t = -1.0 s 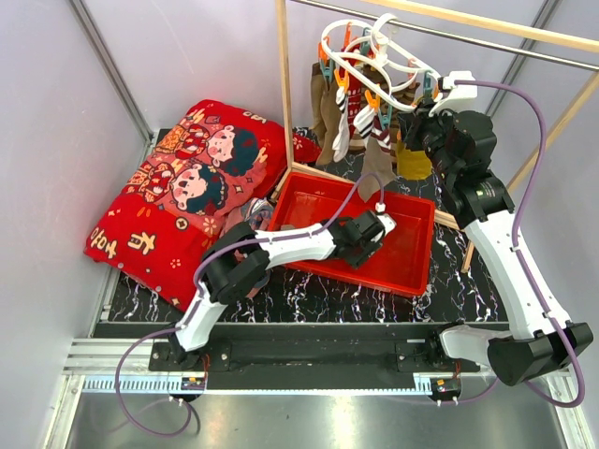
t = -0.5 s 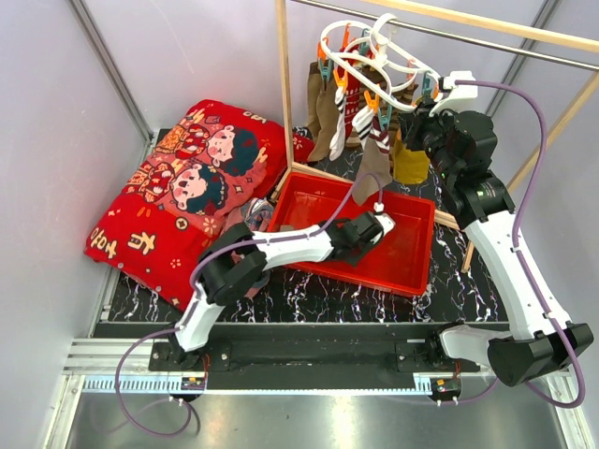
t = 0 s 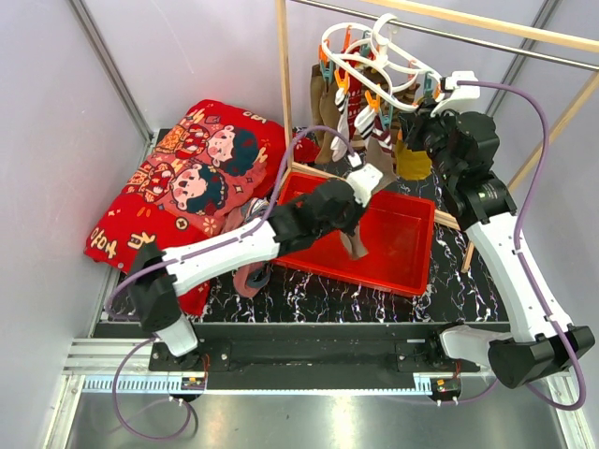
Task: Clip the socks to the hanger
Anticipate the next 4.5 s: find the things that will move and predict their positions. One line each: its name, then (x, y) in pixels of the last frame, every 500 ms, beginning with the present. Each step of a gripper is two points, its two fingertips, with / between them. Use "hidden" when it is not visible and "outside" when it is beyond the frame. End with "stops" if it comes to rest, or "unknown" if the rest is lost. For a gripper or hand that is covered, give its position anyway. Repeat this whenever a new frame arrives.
brown sock with striped cuff: (352, 236) (360, 216) (386, 200) (389, 193) (390, 188) (391, 186) (392, 177) (403, 171) (403, 172) (410, 168)
orange clothes peg: (400, 132) (400, 132) (400, 133) (400, 134) (400, 134) (401, 132) (408, 124) (411, 122) (414, 121) (417, 119)
robot's left gripper: (362, 212)/(362, 212) (378, 187)/(378, 187) (396, 169)/(396, 169) (398, 158)/(398, 158) (397, 150)/(397, 150) (399, 145)/(399, 145) (390, 139)/(405, 147) (316, 144)/(352, 161) (221, 196)/(259, 201) (189, 220)/(224, 219)
robot's right gripper: (404, 115)/(409, 114) (402, 114)/(407, 114) (402, 115)/(407, 115) (402, 115)/(407, 115) (402, 116)/(407, 115) (401, 116)/(405, 116) (397, 119)/(425, 118) (437, 154)/(477, 154) (468, 207)/(509, 213) (462, 213)/(501, 218)

